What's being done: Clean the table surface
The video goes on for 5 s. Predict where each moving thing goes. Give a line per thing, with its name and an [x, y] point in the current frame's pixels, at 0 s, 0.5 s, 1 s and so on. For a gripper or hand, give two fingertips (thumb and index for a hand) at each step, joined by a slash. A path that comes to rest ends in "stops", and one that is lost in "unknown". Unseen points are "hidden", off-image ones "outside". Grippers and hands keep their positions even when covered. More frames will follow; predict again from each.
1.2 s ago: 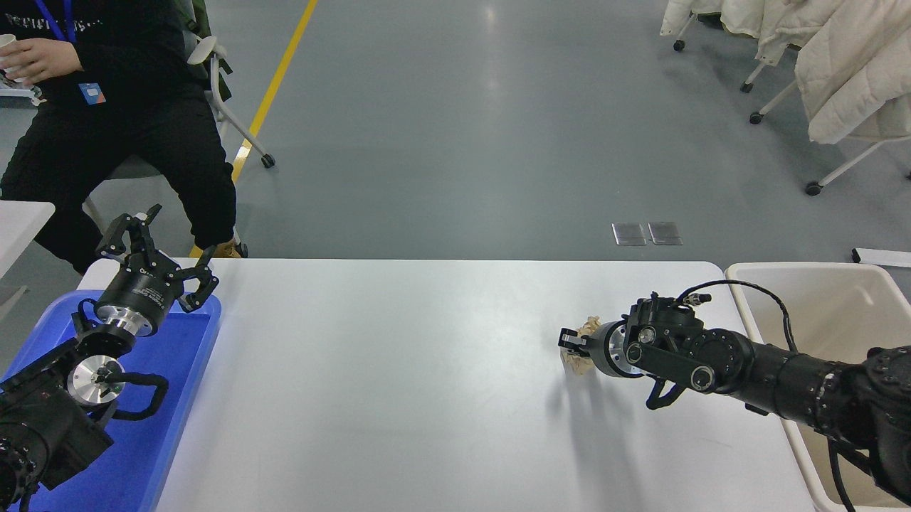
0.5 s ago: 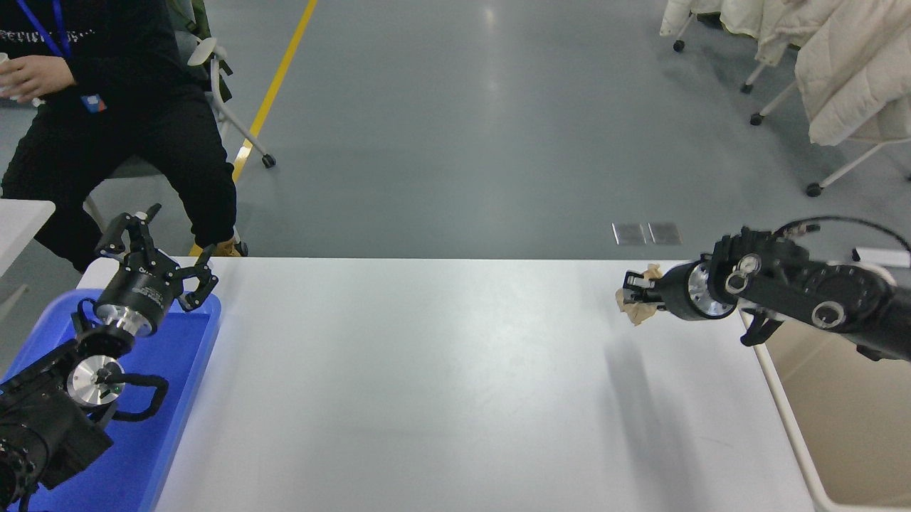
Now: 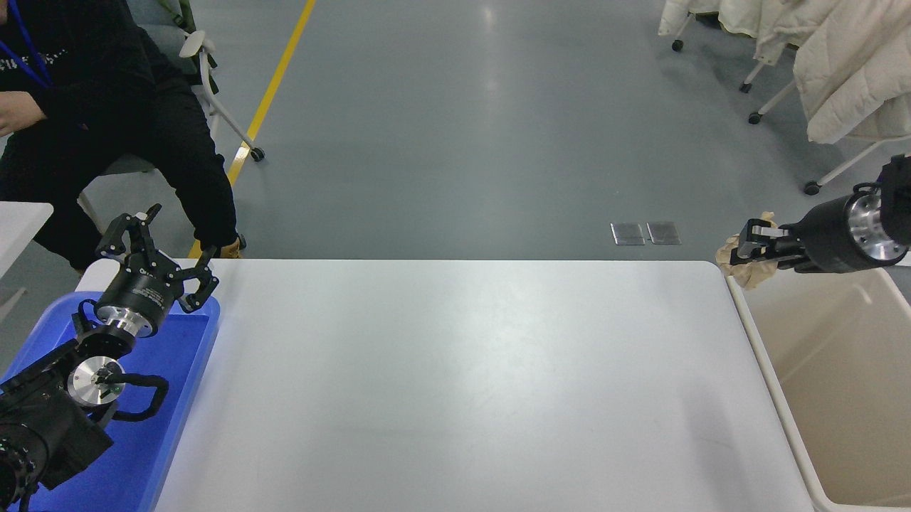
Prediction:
crumpled brown paper: [749, 255] [829, 224] [883, 243] [890, 281] [872, 320] [867, 338] hidden hidden hidden hidden hidden
person's hand: [1, 105]/[0, 128] outside outside outside outside outside [48, 185]/[40, 196] [41, 189]/[33, 199] [67, 171]/[58, 181] [138, 133]/[128, 144] [177, 124]/[171, 132]
robot's right gripper: [724, 263]/[724, 263] [803, 230]/[803, 230] [904, 226]/[904, 226] [880, 264]/[880, 264] [852, 324]/[852, 324] [820, 319]/[866, 362] [845, 303]/[889, 348] [872, 254]/[894, 307] [761, 196]/[744, 250] [682, 208]/[643, 251] [671, 211]/[623, 248]

